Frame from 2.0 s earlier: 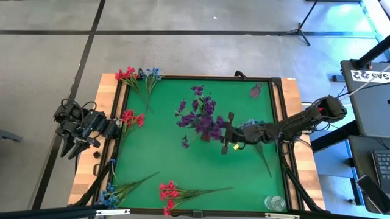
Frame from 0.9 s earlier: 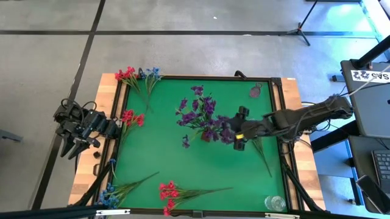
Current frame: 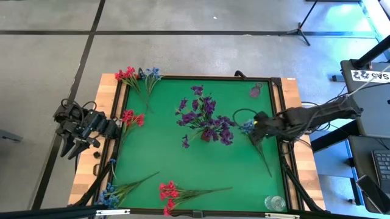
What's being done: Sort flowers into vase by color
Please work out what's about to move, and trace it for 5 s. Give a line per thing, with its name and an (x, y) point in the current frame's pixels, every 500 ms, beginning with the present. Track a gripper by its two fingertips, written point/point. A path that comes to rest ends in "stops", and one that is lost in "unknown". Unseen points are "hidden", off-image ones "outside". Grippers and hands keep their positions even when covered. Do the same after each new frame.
blue flower bunch: (255, 139) (255, 139) (256, 140) (251, 109) (262, 64) (266, 51) (265, 54) (264, 62) (264, 66) (265, 66) (262, 65)
robot's right gripper: (251, 137)/(258, 133) (248, 139)/(258, 136) (252, 141)/(257, 139) (247, 116)/(247, 115) (259, 61)/(260, 61) (262, 53)/(263, 53) (263, 57)/(263, 57) (262, 63)/(263, 63) (262, 71)/(270, 70) (262, 78)/(273, 77) (268, 65)/(277, 66)

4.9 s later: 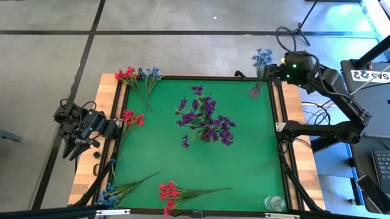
robot's left gripper: (70, 160)/(64, 158) (67, 159)/(64, 158) (128, 140)/(120, 145) (138, 93)/(136, 95) (141, 97)/(139, 99) (152, 96)/(151, 101) (155, 92)/(155, 97) (156, 88)/(160, 89) (149, 87)/(156, 86) (144, 87)/(152, 85) (148, 87)/(156, 86)
robot's right gripper: (267, 67)/(277, 68) (269, 64)/(279, 65) (270, 65)/(280, 65) (271, 67)/(280, 68) (271, 59)/(279, 59) (270, 53)/(278, 53) (267, 57)/(274, 56) (269, 58)/(275, 56) (270, 64)/(276, 61) stops

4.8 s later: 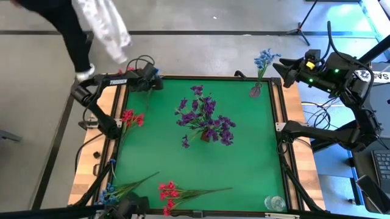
blue flower bunch: (150, 83) (150, 82) (148, 64) (142, 47) (161, 41) (190, 41) (210, 45) (210, 44) (211, 46) (250, 27) (297, 30)
robot's left gripper: (147, 88)/(155, 87) (150, 85)/(154, 84) (154, 70)/(155, 70) (144, 51)/(144, 52) (166, 53)/(166, 53) (200, 49)/(200, 50) (212, 58)/(213, 58) (213, 57)/(213, 58) (213, 60)/(214, 62) (194, 68)/(194, 76) (171, 68)/(173, 75)
robot's right gripper: (272, 64)/(279, 60) (271, 59)/(277, 56) (268, 58)/(273, 53) (260, 45)/(262, 37) (244, 53)/(244, 44) (227, 71)/(225, 60) (220, 70)/(218, 59) (209, 70)/(206, 62) (207, 62)/(206, 62) (236, 42)/(236, 41) (280, 42)/(281, 42)

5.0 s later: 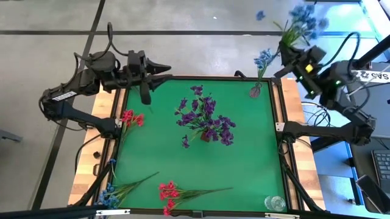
blue flower bunch: (297, 30) (293, 42) (288, 53) (285, 62) (285, 61) (280, 61) (274, 63) (272, 65) (270, 67) (269, 68) (267, 69)
robot's left gripper: (171, 68)/(173, 75) (169, 61)/(172, 68) (171, 73)/(173, 80) (174, 86)/(175, 94) (176, 90)/(177, 97) (177, 87)/(179, 94) stops
robot's right gripper: (280, 42)/(281, 42) (281, 55)/(282, 55) (281, 61)/(281, 61) (276, 68)/(276, 69) (276, 65)/(277, 65) (274, 66)/(275, 66) (270, 70)/(271, 70) (269, 71)/(270, 71) (266, 72)/(271, 72) (264, 75)/(269, 74) (263, 80)/(270, 79)

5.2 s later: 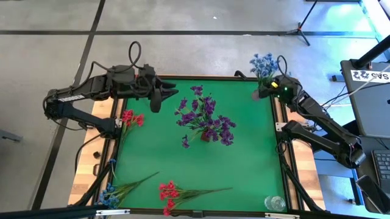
blue flower bunch: (121, 190) (121, 190) (121, 190) (121, 190) (121, 190) (121, 190) (121, 190) (121, 190) (121, 190) (126, 185) (143, 164)
robot's left gripper: (176, 86)/(179, 91) (176, 99)/(178, 104) (159, 116)/(163, 120) (151, 122)/(155, 126) (146, 134)/(151, 137) (140, 144)/(146, 146) (136, 170)/(141, 174) (128, 188)/(134, 192) (127, 188)/(131, 192) (131, 185)/(132, 185) (156, 155)/(156, 155)
robot's right gripper: (264, 82)/(273, 80) (263, 84)/(273, 81) (273, 84)/(283, 80) (279, 86)/(288, 83) (290, 84)/(299, 81) (290, 84)/(299, 80) (290, 86)/(299, 82) (290, 86)/(299, 83) (289, 86)/(299, 83) (289, 86)/(298, 83) (294, 74)/(301, 68)

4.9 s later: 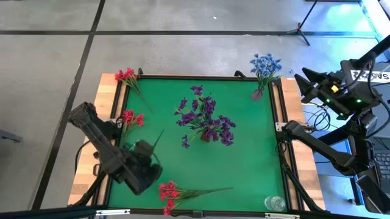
blue flower bunch: (138, 162) (163, 174) (184, 177) (202, 176) (206, 174) stops
robot's left gripper: (151, 158)/(151, 159) (175, 171)/(175, 171) (204, 181)/(204, 182) (217, 170)/(218, 175) (216, 170)/(219, 175) (206, 149)/(209, 154) (205, 143)/(208, 148) (202, 138)/(206, 142) (193, 140)/(196, 144) (189, 139)/(192, 143) (183, 147)/(186, 152)
robot's right gripper: (294, 74)/(301, 69) (296, 87)/(297, 75) (295, 91)/(294, 81) (287, 103)/(286, 91) (282, 113)/(282, 101) (272, 113)/(269, 101) (269, 110)/(264, 100) (262, 123)/(253, 114) (256, 155)/(247, 145) (244, 176)/(237, 163) (236, 184)/(232, 170)

